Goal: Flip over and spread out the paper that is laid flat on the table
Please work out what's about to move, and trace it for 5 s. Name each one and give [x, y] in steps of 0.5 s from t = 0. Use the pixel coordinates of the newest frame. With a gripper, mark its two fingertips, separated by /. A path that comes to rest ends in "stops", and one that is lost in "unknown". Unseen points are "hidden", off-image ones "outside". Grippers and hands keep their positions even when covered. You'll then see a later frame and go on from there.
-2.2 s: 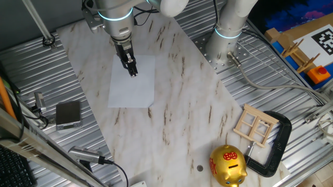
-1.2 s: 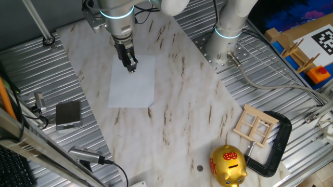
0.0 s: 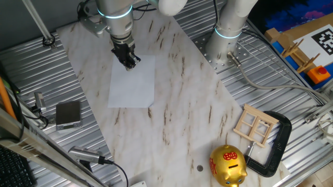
gripper: [129, 70]/[129, 70] [129, 70]/[129, 70] [129, 74]/[129, 74] [129, 91]/[129, 91] [130, 103]/[130, 103] [136, 106]/[136, 106] [136, 106]/[136, 106] [136, 108]/[136, 108] [146, 103]/[146, 103] [155, 102]/[151, 100] [154, 104]/[151, 102]

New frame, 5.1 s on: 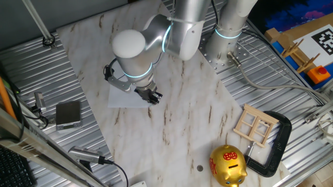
gripper: [154, 104]/[150, 103] [154, 105]/[150, 103] [155, 107]/[148, 103] [155, 108]/[148, 104] [154, 108]/[147, 104] [153, 108]/[148, 105] [152, 108]/[149, 106] [151, 107]/[149, 106] [150, 107]/[150, 107] [149, 103]/[149, 103] [149, 99]/[149, 99]

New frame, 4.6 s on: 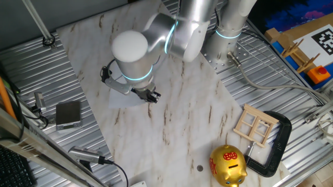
white sheet of paper: [133, 82] [136, 85] [138, 87] [140, 88] [140, 88] [140, 87] [142, 82] [144, 78] [142, 73] stops
gripper: [149, 102]/[149, 102] [149, 98]/[149, 98] [146, 96]/[146, 96] [147, 93]/[147, 93] [147, 93]/[147, 93] [146, 93]/[146, 93] [147, 85]/[147, 85] [149, 63]/[149, 63] [143, 57]/[143, 57] stops

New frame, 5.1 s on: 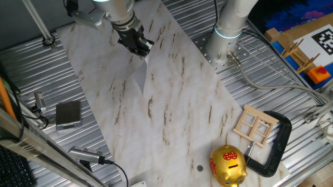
white sheet of paper: [141, 71] [141, 71] [150, 69] [154, 68] [151, 69] [147, 69] [145, 71] [143, 74] [143, 76] [142, 78] [146, 90]
gripper: [143, 57]/[143, 57] [145, 56]/[145, 56] [148, 50]/[148, 50] [149, 48]/[149, 48] [144, 50]/[144, 50] [141, 50]/[141, 50] [139, 52]/[139, 52] [136, 55]/[136, 55] [135, 56]/[135, 56] [134, 57]/[134, 57] [135, 58]/[133, 57]

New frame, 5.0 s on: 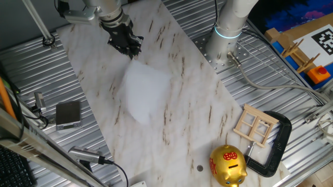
white sheet of paper: [146, 90] [152, 95] stops
gripper: [135, 58]/[133, 57] [139, 58]/[130, 57] [137, 56]/[133, 55] [137, 51]/[134, 50] [137, 51]/[134, 50] [137, 51]/[134, 50] [137, 51]/[134, 50] [146, 51]/[146, 51] [158, 50]/[158, 50] stops

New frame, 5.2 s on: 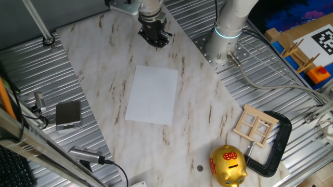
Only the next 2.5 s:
gripper: [157, 49]/[157, 49] [156, 49]/[156, 49] [141, 53]/[141, 53] [124, 55]/[124, 55] stops

